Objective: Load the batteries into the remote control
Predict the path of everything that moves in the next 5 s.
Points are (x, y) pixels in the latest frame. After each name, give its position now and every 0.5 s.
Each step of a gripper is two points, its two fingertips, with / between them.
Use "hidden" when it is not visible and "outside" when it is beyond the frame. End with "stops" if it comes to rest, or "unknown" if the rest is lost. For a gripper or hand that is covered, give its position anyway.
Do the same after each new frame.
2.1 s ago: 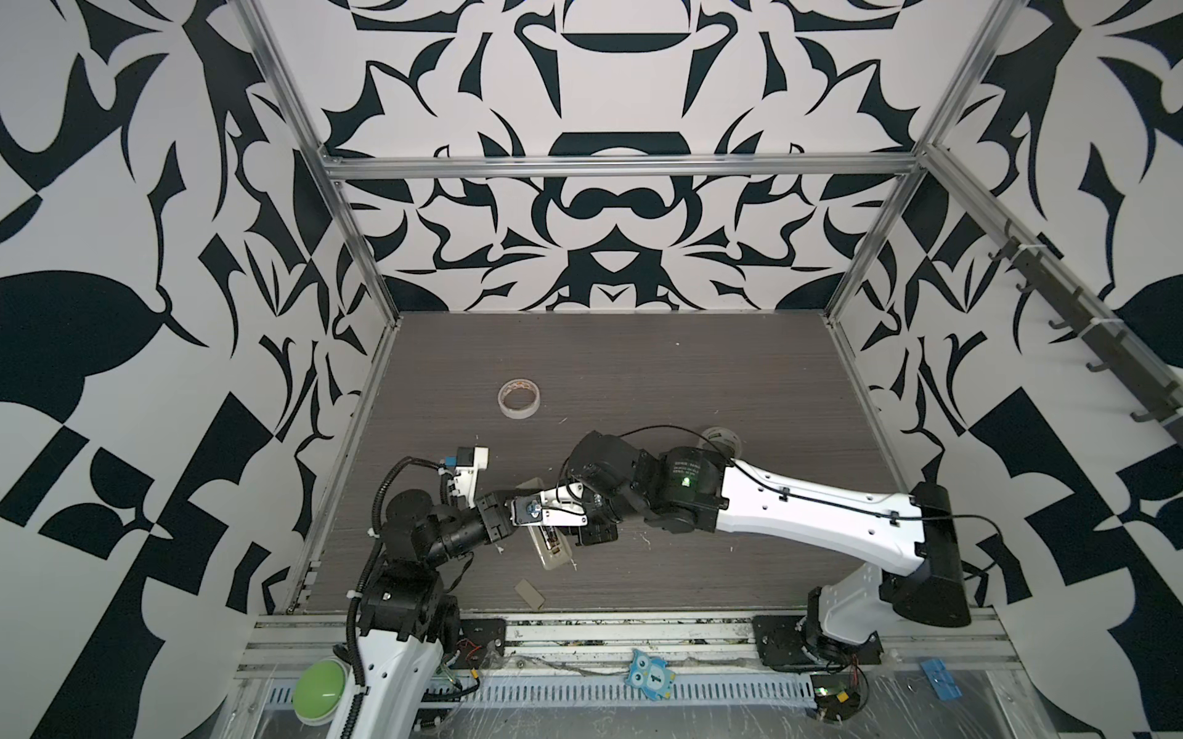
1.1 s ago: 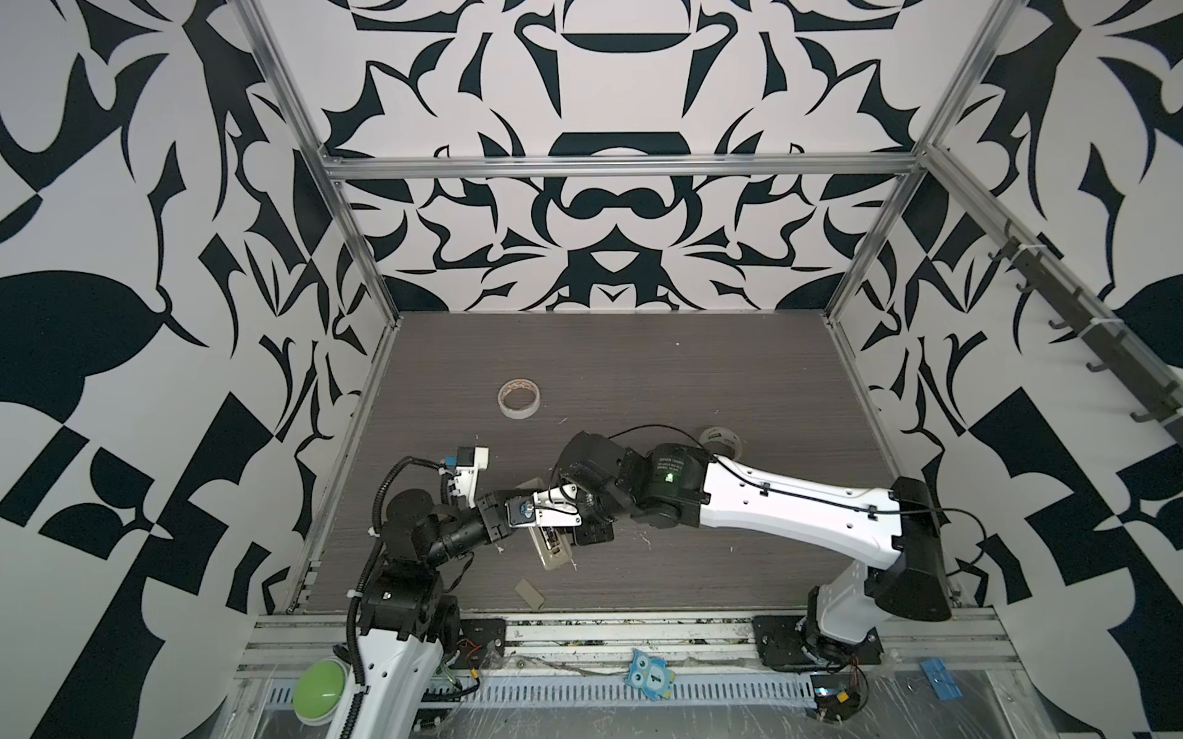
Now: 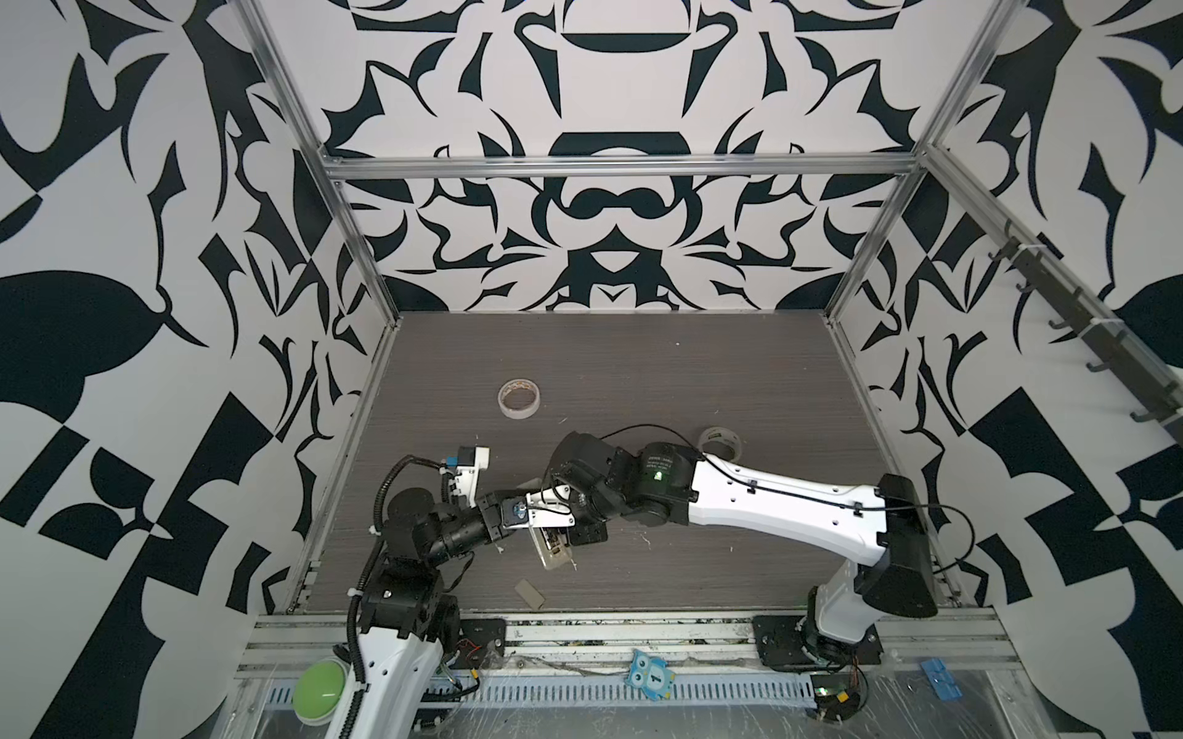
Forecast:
robot's right gripper: (547, 525)/(545, 511) (548, 525)/(547, 512) (547, 525)/(546, 513) (547, 526)/(545, 514) (547, 528)/(545, 516) (546, 527)/(545, 518) (546, 528)/(544, 521) (546, 529)/(545, 522) (549, 537)/(548, 533) (553, 543)/(550, 525) (565, 535)/(565, 492)

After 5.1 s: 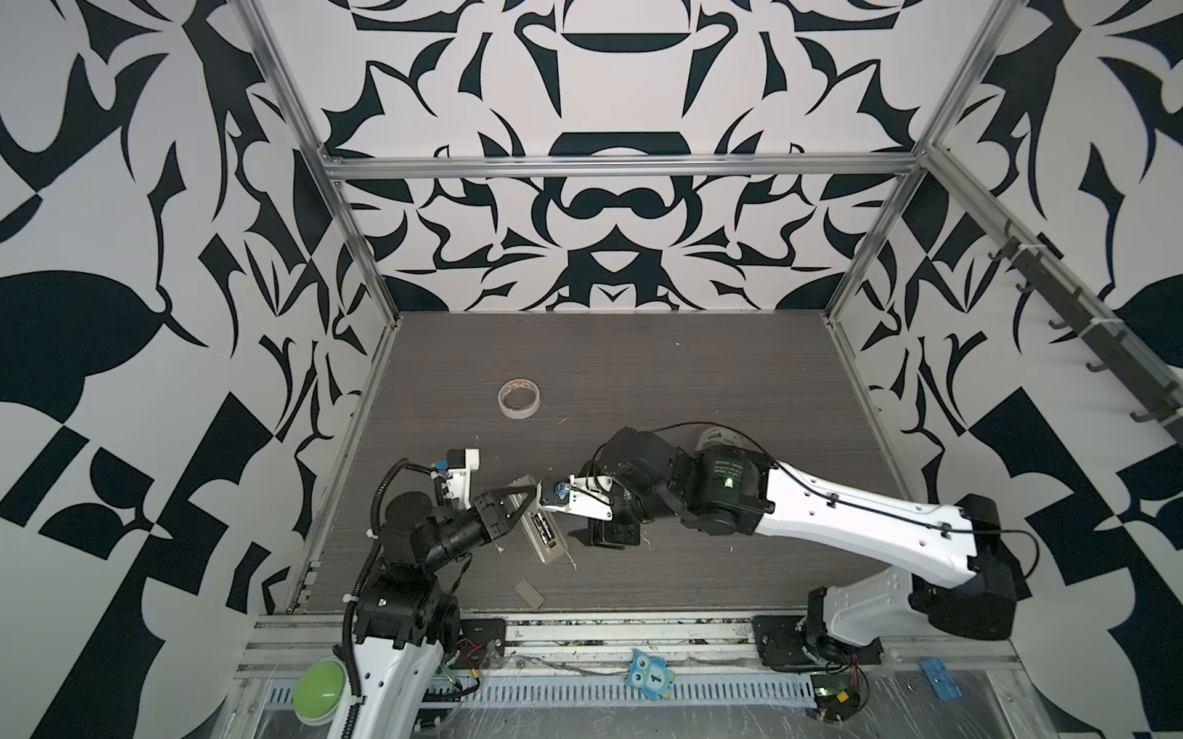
beige remote control: (536, 519) (524, 511) (509, 503) (496, 499) (488, 502) (479, 504) stops
black battery: (545, 530) (533, 522) (519, 512) (507, 507) (499, 508) (491, 508) stops
robot's left gripper: (531, 493)/(535, 491) (516, 484)/(521, 481) (499, 481)/(504, 477) (485, 477)/(492, 472) (473, 481)/(480, 475) (462, 484)/(469, 477) stops
robot's right gripper: (571, 534)/(573, 489) (583, 525)/(597, 480) (578, 543)/(602, 499) (556, 572)/(583, 532) (541, 601)/(567, 560) (530, 614)/(556, 574) (525, 615)/(549, 579) (526, 614)/(547, 583) (524, 611)/(541, 585) stops

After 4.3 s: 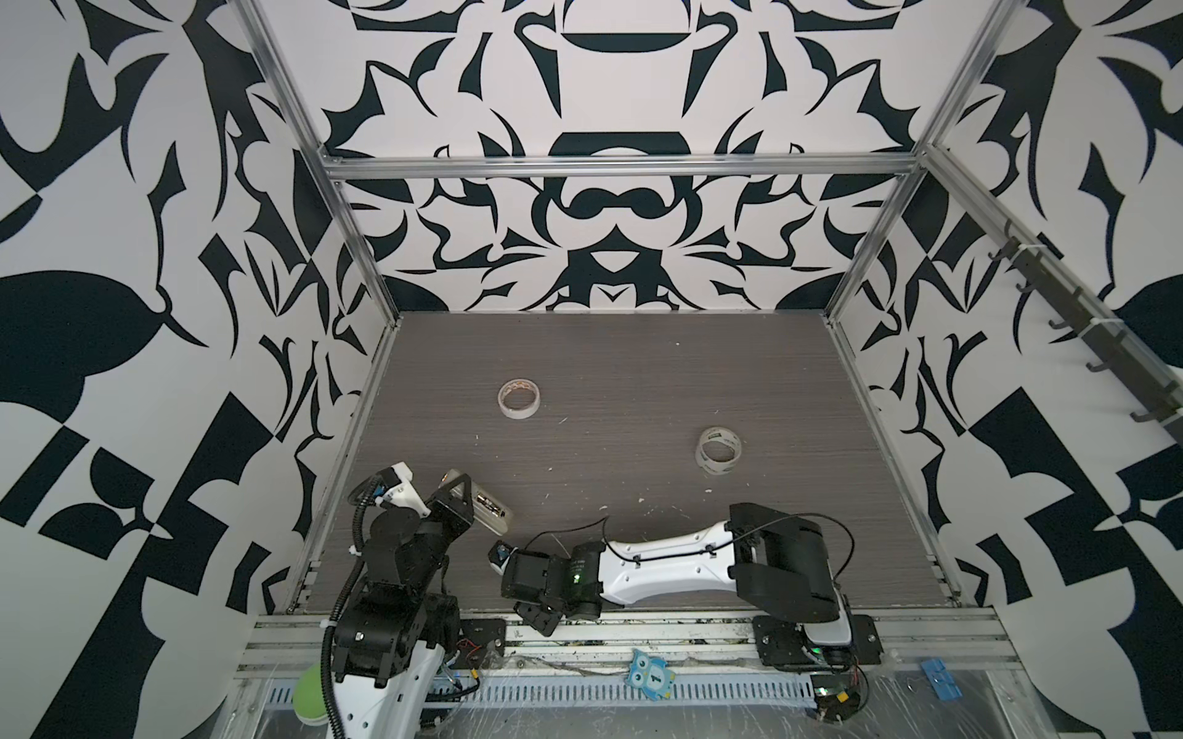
robot's right gripper: (525, 613)/(541, 588) (528, 610)/(540, 590) (530, 606)/(540, 591) (535, 601)/(543, 588) (549, 594)/(557, 581) (574, 576)/(582, 564) (600, 559)/(608, 548) (608, 557)/(616, 546) (610, 557)/(617, 547) (608, 562)/(622, 542) (604, 561)/(623, 537)

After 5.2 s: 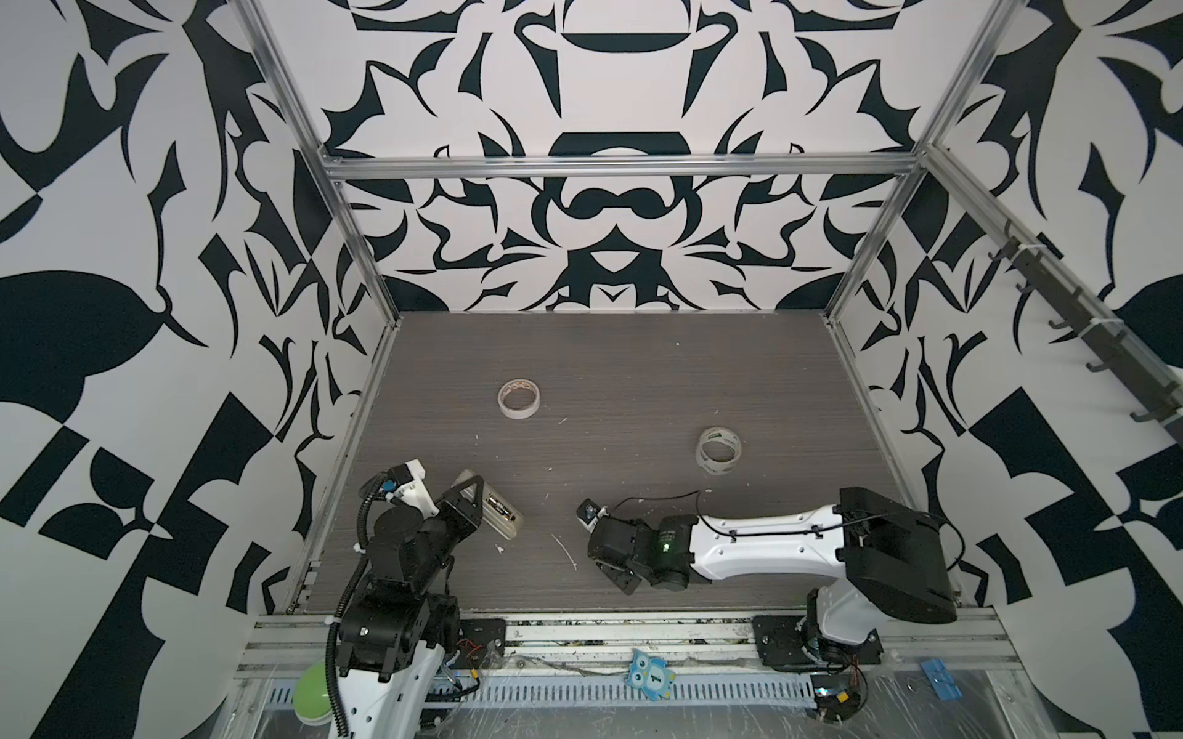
beige remote control: (488, 504) (488, 504) (490, 503) (490, 503) (494, 503) (498, 501) (502, 499) (507, 493) stops
beige battery cover: hidden hidden hidden hidden hidden hidden (599, 536) (591, 522) (575, 508) (560, 500) (549, 498)
black battery: (501, 510) (501, 510) (503, 508) (503, 508) (506, 510) (511, 508) (515, 506) (520, 501) stops
robot's left gripper: (473, 484)/(481, 479) (474, 484)/(481, 479) (474, 483)/(481, 477) (474, 483)/(481, 477) (479, 484)/(486, 479) (485, 482)/(491, 477) (488, 479)/(494, 475) (492, 471)/(498, 468) (495, 469)/(500, 467) stops
robot's right gripper: (607, 563)/(625, 541) (610, 565)/(626, 547) (612, 565)/(626, 549) (611, 564)/(622, 552) (612, 563)/(620, 553) (612, 559)/(620, 549) (610, 550)/(616, 538) (602, 538)/(609, 525) (587, 524)/(595, 512) (564, 513)/(573, 501) (560, 517)/(568, 506)

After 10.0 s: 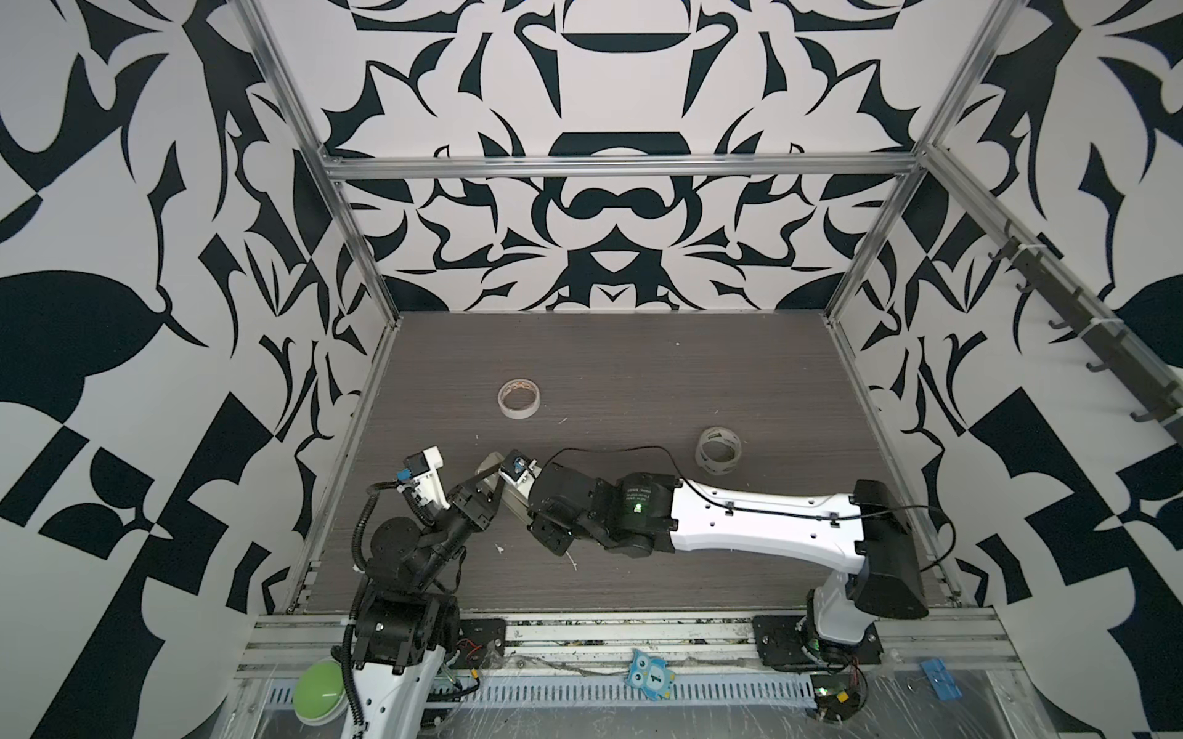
robot's right gripper: (531, 509)/(540, 497) (531, 509)/(541, 495) (526, 509)/(541, 490) (522, 508)/(540, 484) (536, 510)/(554, 484) (547, 523)/(570, 489) stops

